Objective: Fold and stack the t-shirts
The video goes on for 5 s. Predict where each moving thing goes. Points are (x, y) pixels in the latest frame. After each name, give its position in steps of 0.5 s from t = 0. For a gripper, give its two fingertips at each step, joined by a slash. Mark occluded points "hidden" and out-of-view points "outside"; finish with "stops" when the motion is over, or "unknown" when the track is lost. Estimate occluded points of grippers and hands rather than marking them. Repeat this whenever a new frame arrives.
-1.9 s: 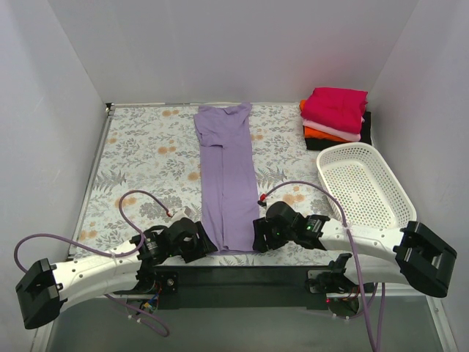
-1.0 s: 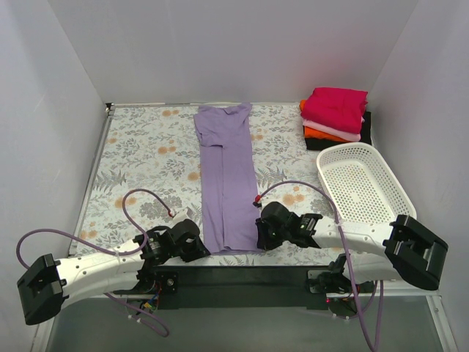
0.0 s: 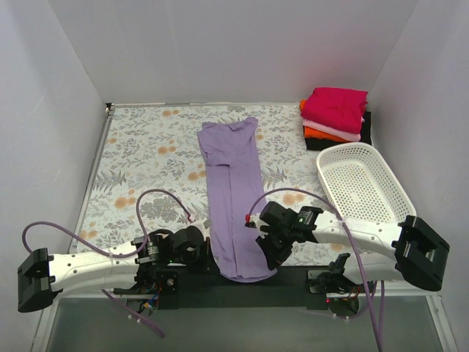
purple t-shirt: (235, 198) (235, 188) (234, 179) (234, 169) (234, 168) (234, 167) (234, 166) (234, 166) (234, 166) (234, 169) (239, 185)
robot's left gripper: (218, 271)/(220, 271) (220, 245)/(222, 244) (213, 199)/(216, 198) (212, 176)/(215, 175) (211, 172)/(214, 172) (194, 161)/(214, 154) (198, 193)/(218, 187) (203, 209)/(220, 202) (208, 210)/(223, 204) (215, 212)/(217, 211) (218, 228)/(220, 228)
robot's right gripper: (268, 268)/(270, 267) (259, 231)/(261, 230) (251, 194)/(253, 193) (255, 174)/(257, 173) (255, 167)/(257, 166) (262, 152)/(277, 147) (264, 186)/(279, 182) (260, 196)/(276, 192) (257, 205)/(272, 202) (260, 205)/(263, 205) (266, 221)/(268, 220)

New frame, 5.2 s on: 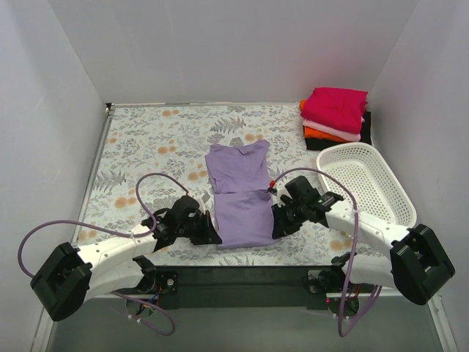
purple t-shirt: (242, 195) (249, 215) (248, 221) (247, 220) (248, 213) (249, 206) (249, 201) (250, 195) (250, 191) stops
robot's left gripper: (220, 241)/(222, 241) (223, 260)/(225, 260) (225, 256)/(226, 256) (222, 254)/(224, 254) (228, 222)/(230, 222) (223, 193)/(226, 193) (225, 180)/(227, 180) (223, 176)/(227, 175) (200, 135)/(224, 129) (229, 171)/(250, 169) (227, 184)/(248, 181)
robot's right gripper: (272, 237)/(274, 236) (276, 265)/(278, 264) (268, 252)/(269, 251) (270, 252)/(271, 251) (268, 218)/(269, 217) (266, 187)/(268, 186) (267, 176)/(269, 175) (270, 171)/(272, 171) (277, 134)/(298, 129) (270, 179)/(291, 175) (267, 189)/(285, 188)

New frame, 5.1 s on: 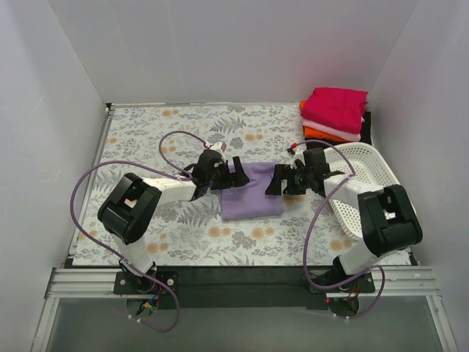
purple t-shirt: (251, 191) (252, 191) (250, 190) (254, 178) (274, 131) (314, 92) (333, 83) (334, 99) (337, 99) stops
robot's left gripper: (228, 183)/(249, 181) (231, 183)/(251, 180) (232, 184)/(250, 180) (220, 189)/(241, 185) (198, 196)/(221, 191) (192, 209)/(215, 202) (192, 210)/(214, 202) (192, 212)/(214, 204) (191, 211)/(214, 204) (190, 196)/(213, 189) (185, 183)/(209, 175)
robot's right gripper: (266, 191)/(283, 191) (257, 193)/(271, 192) (254, 194)/(259, 193) (260, 178)/(262, 177) (276, 129)/(278, 128) (314, 85)/(317, 85) (339, 76)/(342, 76) (331, 89)/(355, 93) (339, 103)/(366, 107) (329, 133)/(358, 136) (291, 164)/(316, 161)

